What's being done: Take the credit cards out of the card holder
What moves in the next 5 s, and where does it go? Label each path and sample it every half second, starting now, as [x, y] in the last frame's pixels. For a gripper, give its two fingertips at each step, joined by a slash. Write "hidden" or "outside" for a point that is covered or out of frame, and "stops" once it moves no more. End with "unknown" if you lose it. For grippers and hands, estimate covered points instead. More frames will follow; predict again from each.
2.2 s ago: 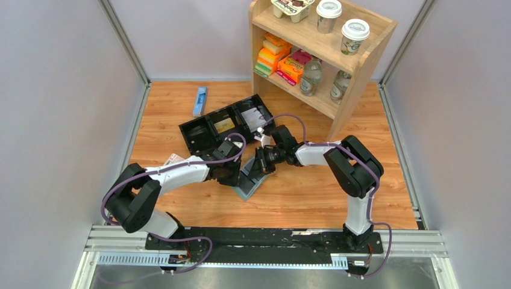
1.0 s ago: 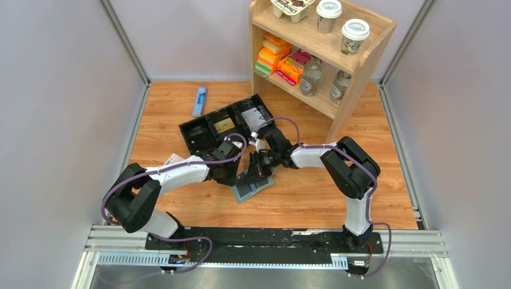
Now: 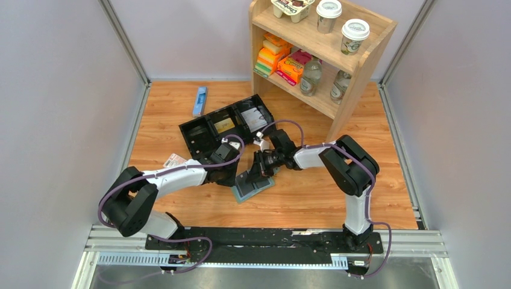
black credit card: [245, 182] [247, 180] [252, 178] [261, 175] [265, 167] [260, 171] [262, 175] [264, 180] [232, 158] [196, 141] [200, 141]
robot's left gripper: [233, 183]/[233, 184] [233, 183]/[233, 183] [233, 183]/[233, 183] [233, 183]/[233, 183] [225, 171]/[237, 175] [234, 156]/[246, 169] [251, 163]/[255, 175] [259, 178]/[259, 178] [234, 156]/[234, 156] [198, 143]/[198, 143] [206, 136]/[206, 136]
robot's right gripper: [246, 181]/[247, 181] [248, 177]/[249, 178] [254, 175]/[254, 175] [264, 172]/[264, 172] [267, 165]/[267, 165] [262, 167]/[262, 167] [265, 174]/[265, 174] [264, 179]/[264, 178] [261, 169]/[273, 152] [262, 166]/[279, 157] [262, 165]/[279, 156]

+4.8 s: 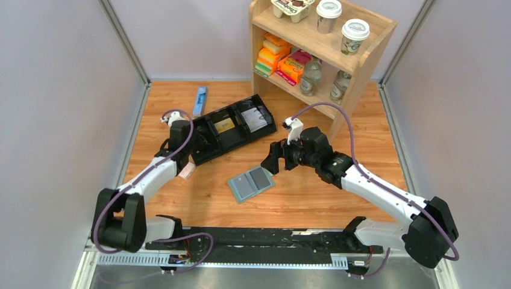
teal card holder: [251, 184] [251, 184] [251, 184] [250, 184] [250, 184] [250, 184] [251, 184] [252, 184] [252, 185] [260, 179] [263, 176]
robot's left gripper: [203, 138]/[203, 138] [206, 137]/[209, 135] [191, 134]/[206, 126] [190, 139]/[208, 137] [202, 162]/[218, 163] [215, 171]/[229, 173] [227, 178]/[235, 180] [234, 180]/[240, 180] [236, 175]/[242, 175] [235, 175]/[240, 176] [238, 171]/[244, 172]
robot's right gripper: [262, 164]/[279, 155] [261, 166]/[278, 157] [253, 174]/[269, 163] [241, 190]/[258, 174] [242, 195]/[258, 179] [247, 188]/[254, 182] [248, 186]/[253, 182] [248, 186]/[253, 182] [249, 187]/[253, 183] [256, 181]/[262, 177] [264, 175]/[273, 171]

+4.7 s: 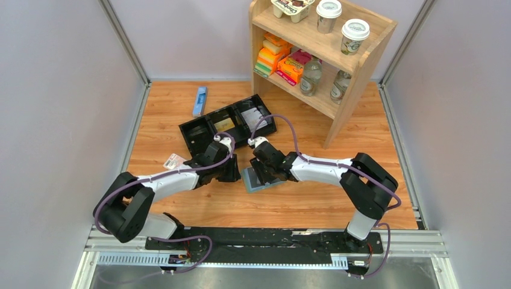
robot's left gripper: [235, 176]/[240, 176] [246, 167]/[251, 168] [251, 171]/[255, 171] [248, 172]/[252, 172] [247, 174]/[249, 175] [247, 177]/[248, 177] stops
robot's right gripper: [260, 178]/[268, 174] [265, 175]/[273, 171] [274, 170]/[286, 165] [279, 160]/[295, 156] [262, 168]/[271, 166] [255, 175]/[263, 174] [256, 175]/[258, 174] [249, 177]/[252, 177] [253, 175]/[256, 175] [261, 173]/[262, 174] [267, 172]/[267, 172]

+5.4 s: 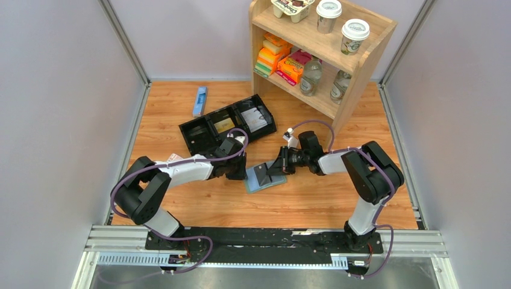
dark grey credit card: [263, 174] [263, 175] [263, 175] [264, 175] [265, 174] [265, 175] [267, 174] [281, 167] [276, 174] [270, 182] [266, 185]
robot's left gripper: [246, 178]/[246, 178] [253, 172]/[253, 172] [256, 174]/[256, 174] [256, 174]/[256, 174] [256, 174]/[256, 174] [256, 174]/[256, 174] [256, 174]/[256, 174] [249, 177]/[251, 177] [239, 149]/[254, 160] [249, 166]/[252, 180] [257, 175]/[257, 186]
robot's right gripper: [267, 171]/[267, 171] [267, 173]/[267, 173] [267, 173]/[267, 173] [267, 172]/[267, 172] [270, 171]/[270, 171] [269, 171]/[270, 172] [270, 172]/[270, 172] [284, 165]/[284, 165] [273, 162]/[273, 162] [264, 180]/[264, 180] [262, 180]/[262, 180]

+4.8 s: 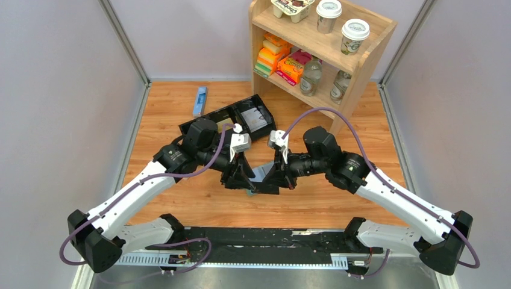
dark grey credit card: [266, 188] [266, 179] [267, 176] [230, 153] [203, 140] [202, 142] [203, 143] hidden [203, 144] stops
robot's left gripper: [255, 177]/[255, 188] [254, 173]/[255, 183] [261, 174]/[261, 175] [241, 155]/[241, 155] [198, 136]/[198, 136] [205, 140]/[205, 140] [192, 143]/[203, 137] [209, 152]/[223, 151] [237, 170]/[249, 172] [238, 177]/[251, 180] [240, 177]/[252, 179]
robot's right gripper: [263, 182]/[263, 182] [265, 175]/[265, 175] [265, 169]/[265, 169] [266, 162]/[280, 148] [268, 160]/[286, 152] [269, 162]/[288, 155] [270, 164]/[289, 157] [271, 168]/[290, 164] [272, 168]/[288, 165] [272, 169]/[283, 166] [270, 173]/[285, 169]

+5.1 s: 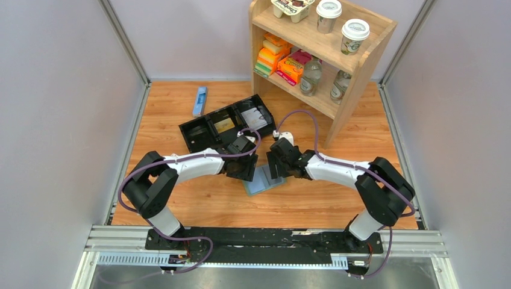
robot's left gripper: [240, 177]/[252, 179] [240, 177]/[252, 179] [240, 177]/[252, 179] [240, 177]/[252, 179] [240, 177]/[252, 179] [238, 178]/[251, 180] [238, 178]/[250, 180] [233, 179]/[245, 181] [236, 179]/[248, 181] [227, 175]/[241, 176] [214, 171]/[229, 169]
robot's right gripper: [274, 172]/[291, 168] [268, 161]/[281, 157] [269, 169]/[281, 167] [268, 171]/[277, 169] [260, 170]/[267, 169] [256, 177]/[262, 176] [271, 173]/[277, 172] [266, 166]/[275, 164] [260, 173]/[267, 172] [253, 175]/[267, 172] [251, 185]/[267, 177]

